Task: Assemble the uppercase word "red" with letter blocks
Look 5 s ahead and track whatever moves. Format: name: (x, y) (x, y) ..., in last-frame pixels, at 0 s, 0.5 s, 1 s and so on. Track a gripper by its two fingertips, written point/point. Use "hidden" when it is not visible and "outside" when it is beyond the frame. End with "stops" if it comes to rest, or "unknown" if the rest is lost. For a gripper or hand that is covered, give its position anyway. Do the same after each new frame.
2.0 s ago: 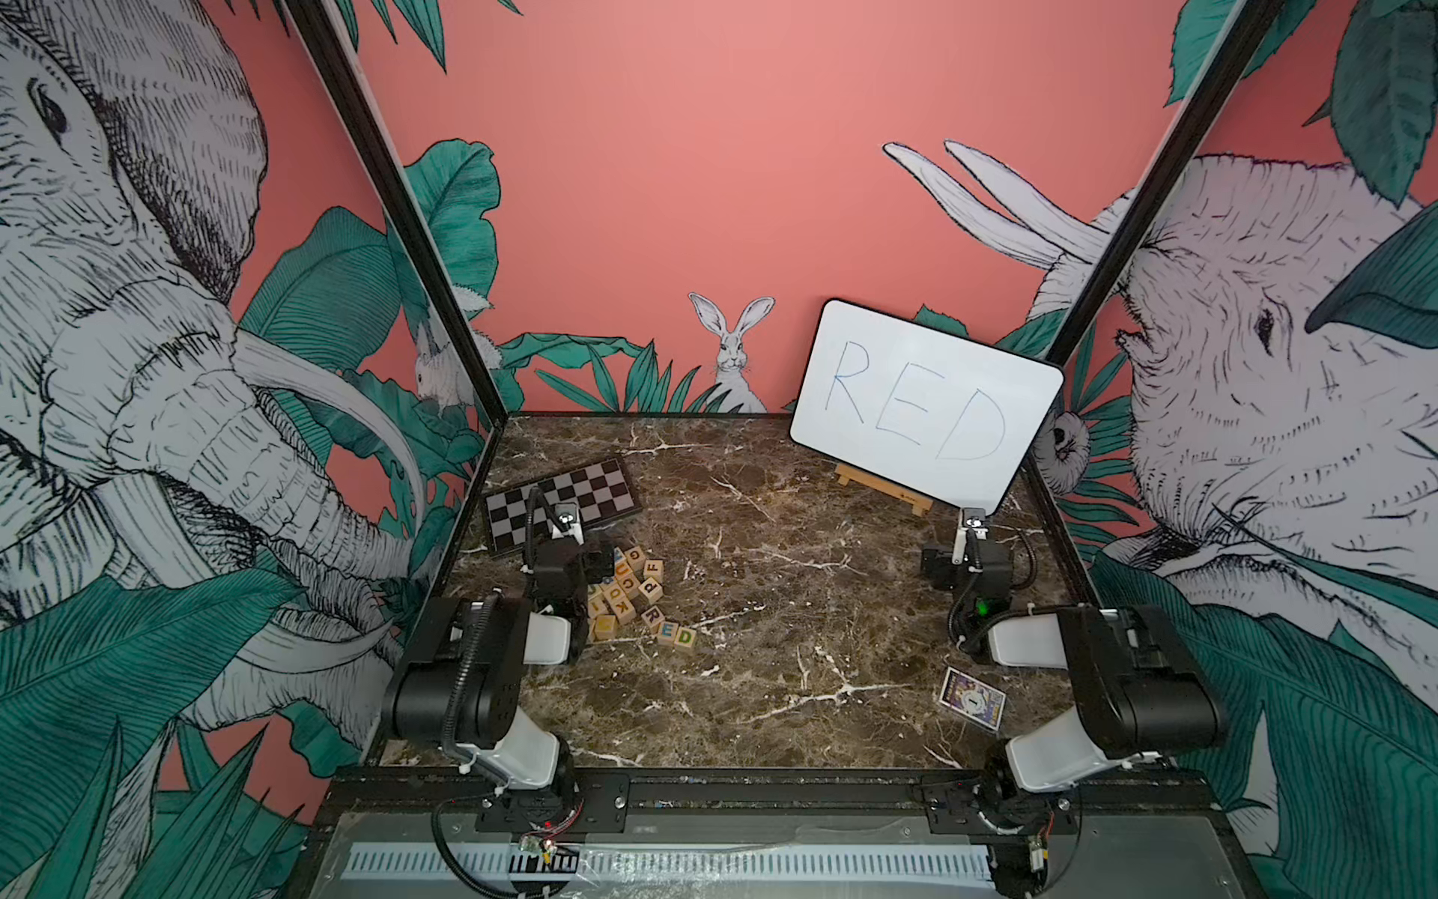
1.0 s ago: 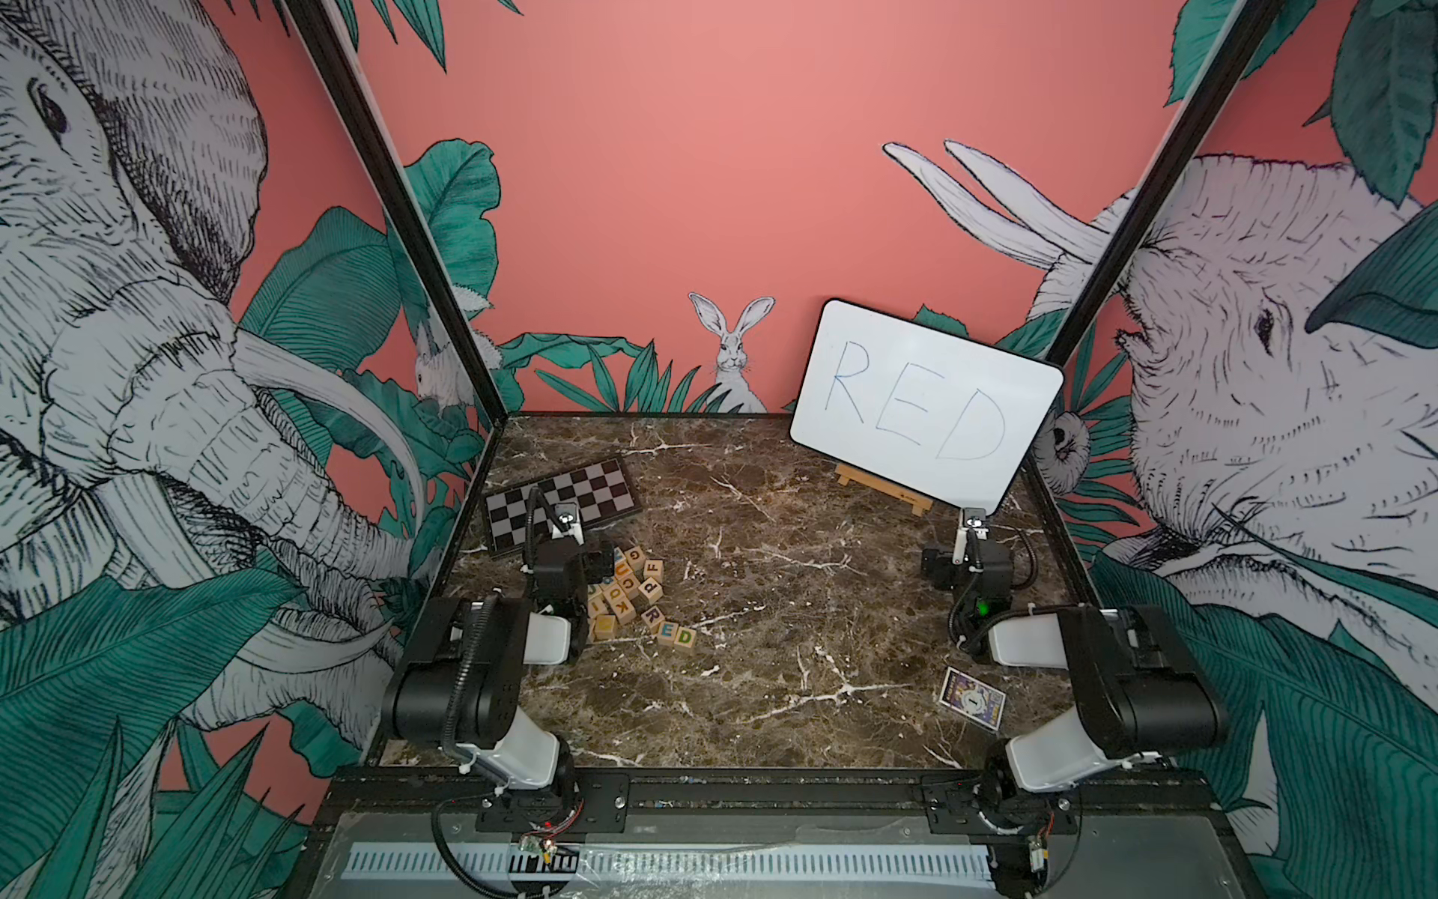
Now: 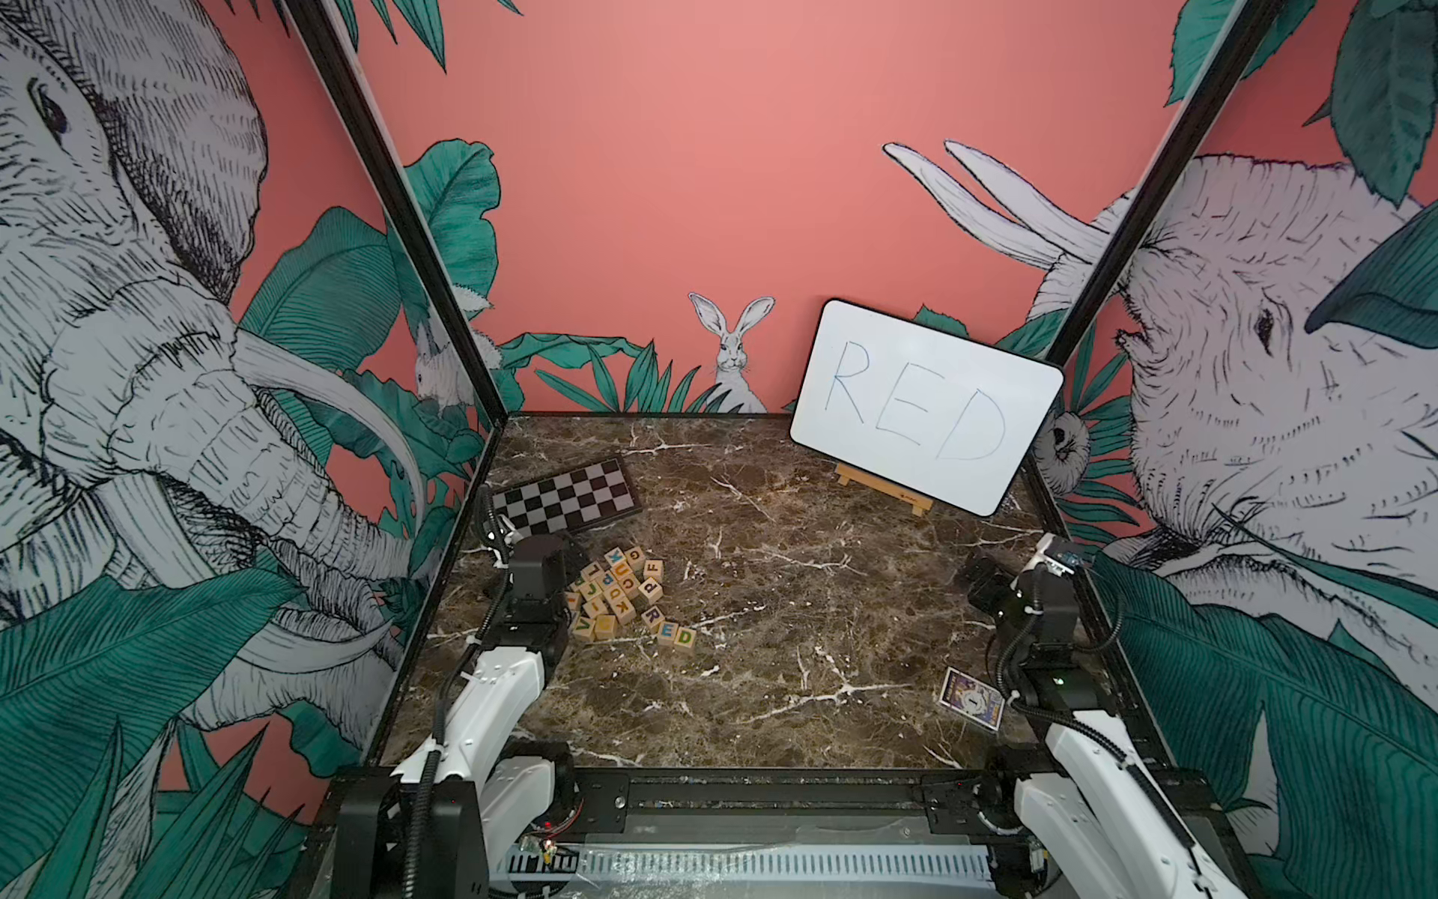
left gripper: (510, 546)/(573, 535) (555, 556)/(602, 568) (594, 578)/(628, 604) (601, 580)/(633, 610) (611, 588)/(641, 615) (621, 597)/(649, 619) (631, 607)/(658, 623) (638, 608)/(659, 624) stops
right gripper: (973, 553)/(1029, 562) (920, 563)/(956, 568) (877, 568)/(897, 593) (867, 565)/(885, 601) stops

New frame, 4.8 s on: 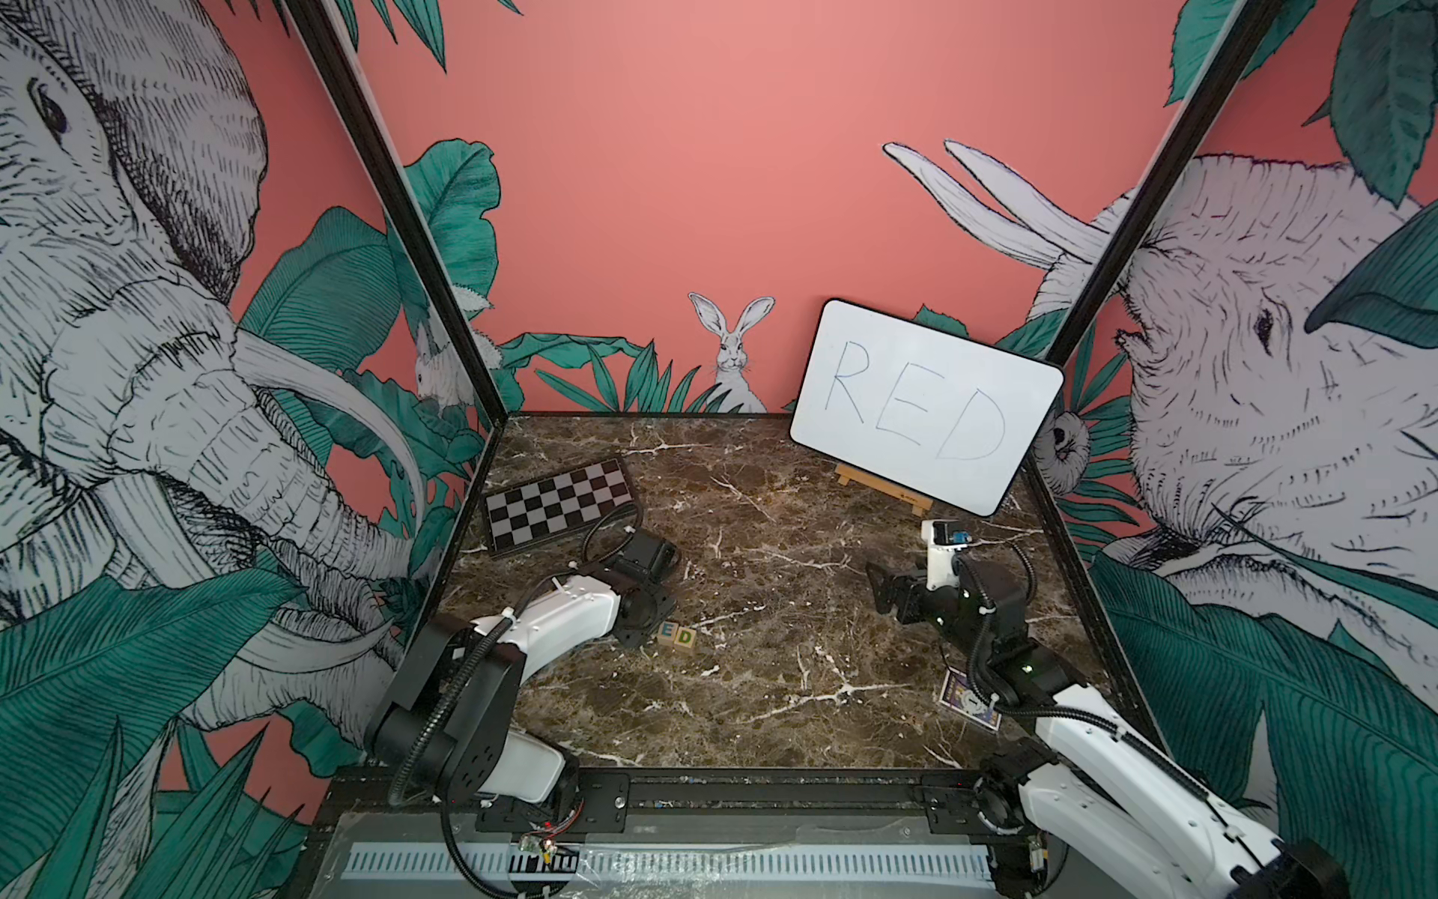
left gripper: (645, 614)/(656, 627) (647, 614)/(654, 627) (647, 614)/(654, 627) (654, 607)/(661, 620) (681, 580)/(690, 593) (721, 568)/(729, 581) (761, 556)/(768, 569) (793, 546)/(800, 560) (783, 549)/(794, 567) (742, 578)/(756, 594) (701, 606)/(717, 620)
right gripper: (865, 564)/(883, 602) (865, 564)/(883, 602) (865, 564)/(883, 602) (865, 564)/(883, 602) (881, 562)/(892, 598) (889, 559)/(898, 596) (897, 557)/(905, 595) (903, 555)/(910, 593) (902, 556)/(909, 594) stops

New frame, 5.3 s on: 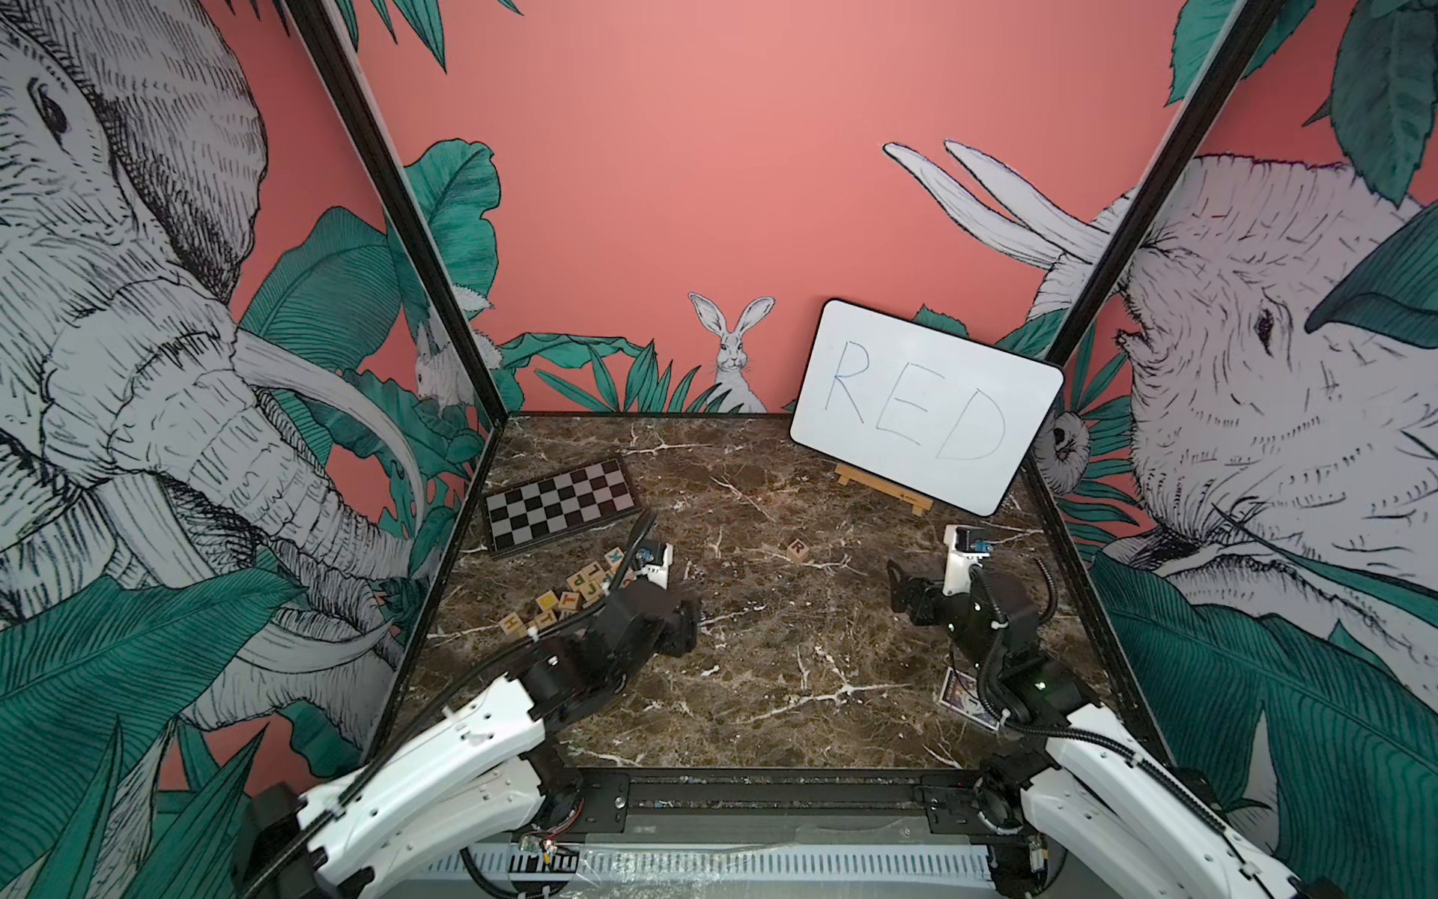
right gripper: (890, 562)/(899, 600) (886, 582)/(897, 620) (883, 598)/(897, 636) stops

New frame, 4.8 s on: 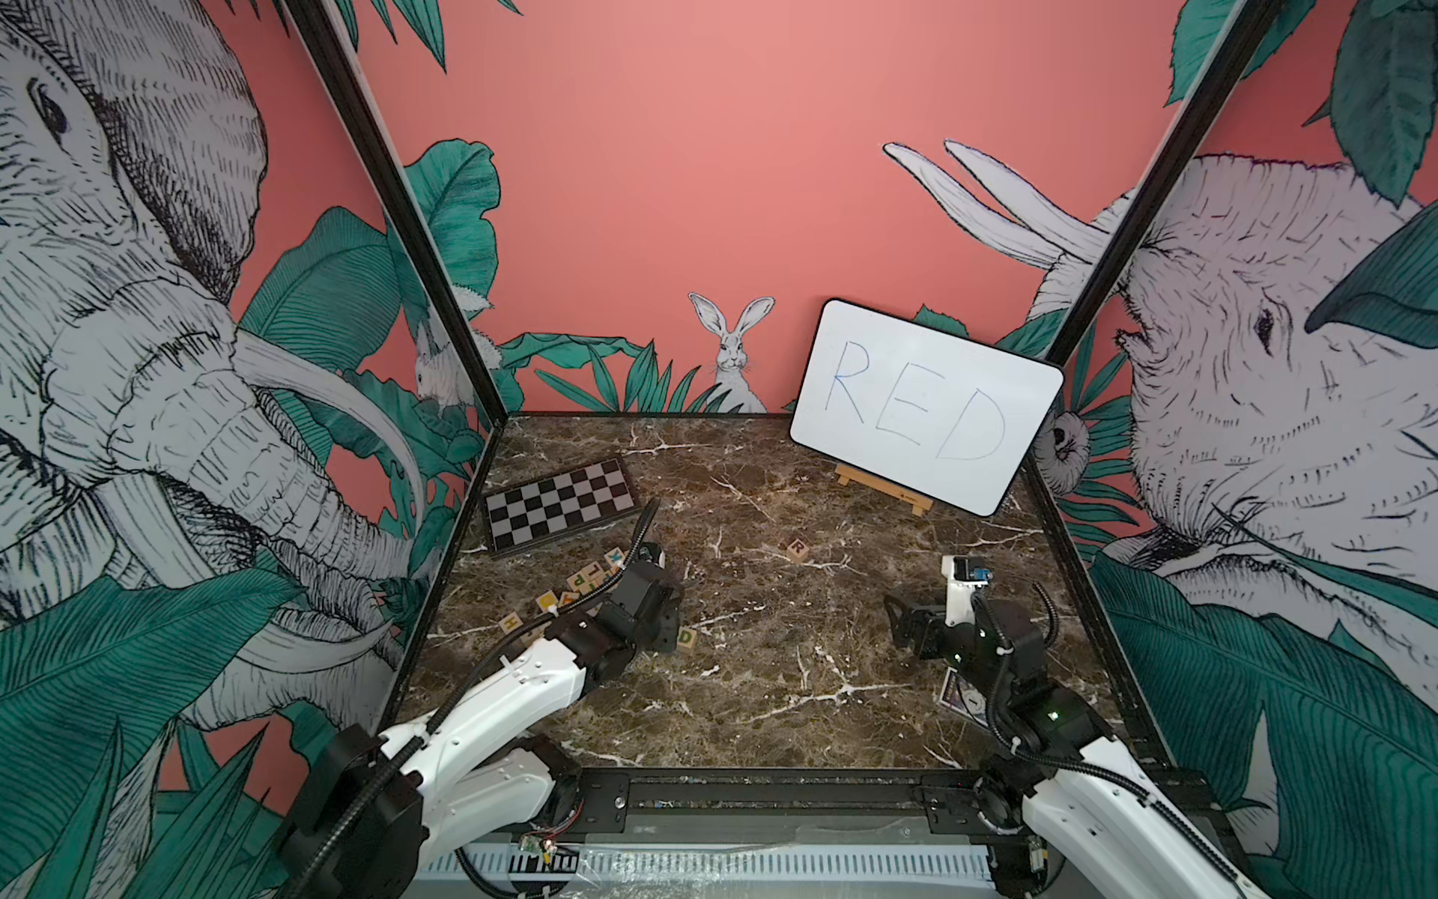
left gripper: (656, 627)/(674, 634) (721, 623)/(739, 630) (822, 599)/(840, 606) (838, 583)/(854, 592) (825, 574)/(841, 583) (815, 568)/(832, 578) (811, 566)/(836, 578) (816, 562)/(840, 573) (697, 600)/(719, 614) (650, 630)/(673, 643) (664, 642)/(686, 654)

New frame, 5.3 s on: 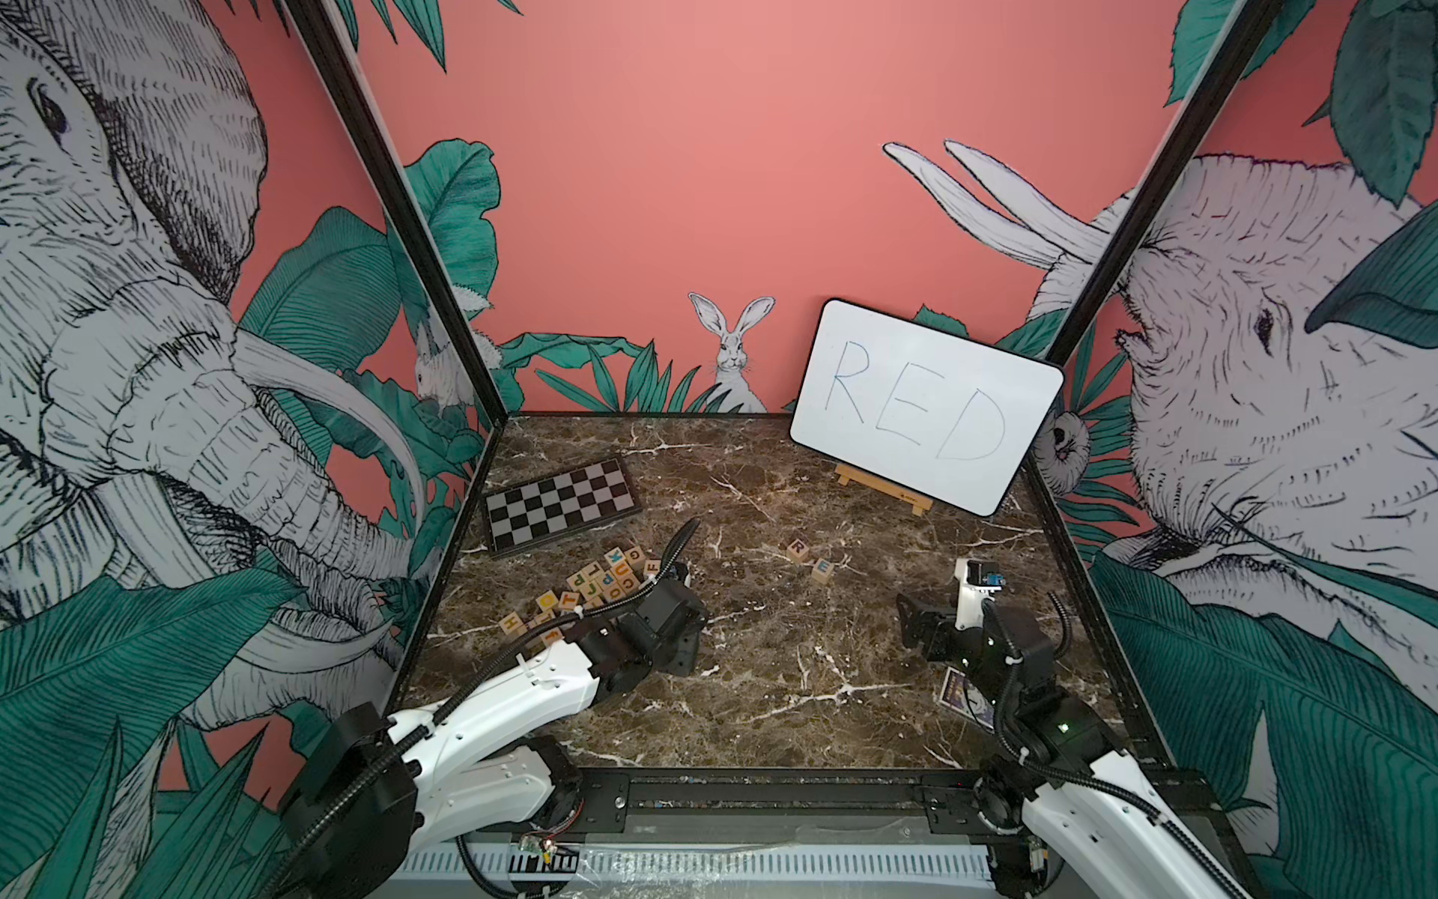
left gripper: (672, 650)/(694, 661) (683, 645)/(708, 656) (692, 638)/(713, 648) (711, 629)/(729, 638) (832, 610)/(850, 619) (867, 603)/(883, 612) (859, 593)/(875, 602) (853, 588)/(872, 599) (812, 600)/(834, 614) (745, 627)/(766, 641) (724, 651)/(748, 669)
right gripper: (896, 593)/(908, 636) (896, 593)/(908, 636) (897, 593)/(908, 636) (898, 593)/(910, 636) (916, 593)/(922, 636) (943, 593)/(945, 636) stops

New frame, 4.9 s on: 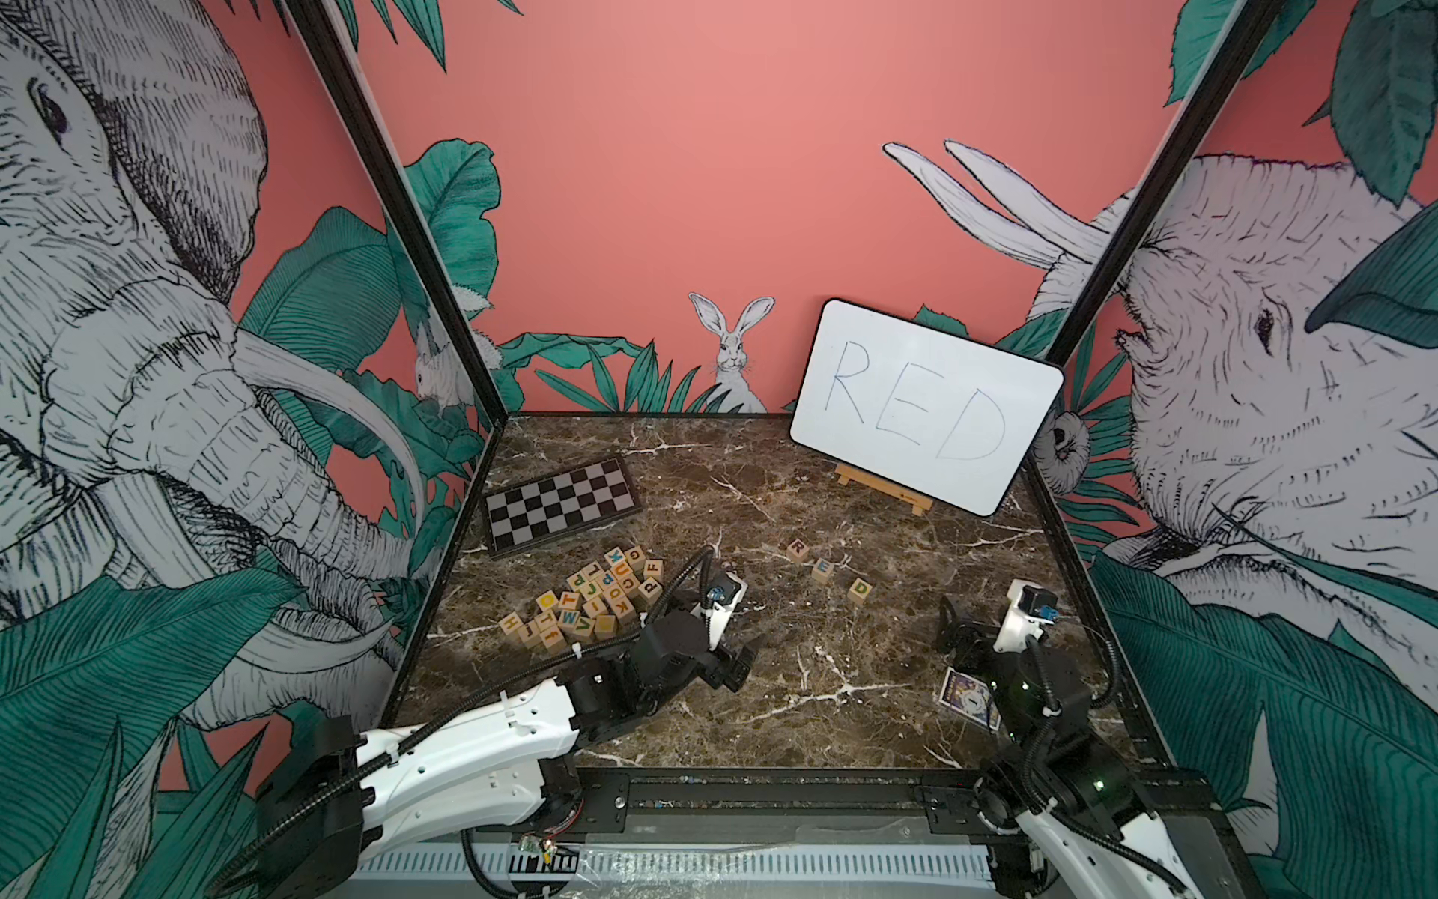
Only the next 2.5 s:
left gripper: (726, 654)/(748, 672) (656, 594)/(694, 604) (550, 561)/(604, 556) (517, 572)/(579, 564) (539, 547)/(606, 543) (546, 542)/(611, 537)
right gripper: (944, 593)/(944, 636) (933, 586)/(961, 607) (936, 568)/(995, 569) (941, 555)/(1006, 554) (933, 552)/(998, 549) (926, 546)/(991, 544)

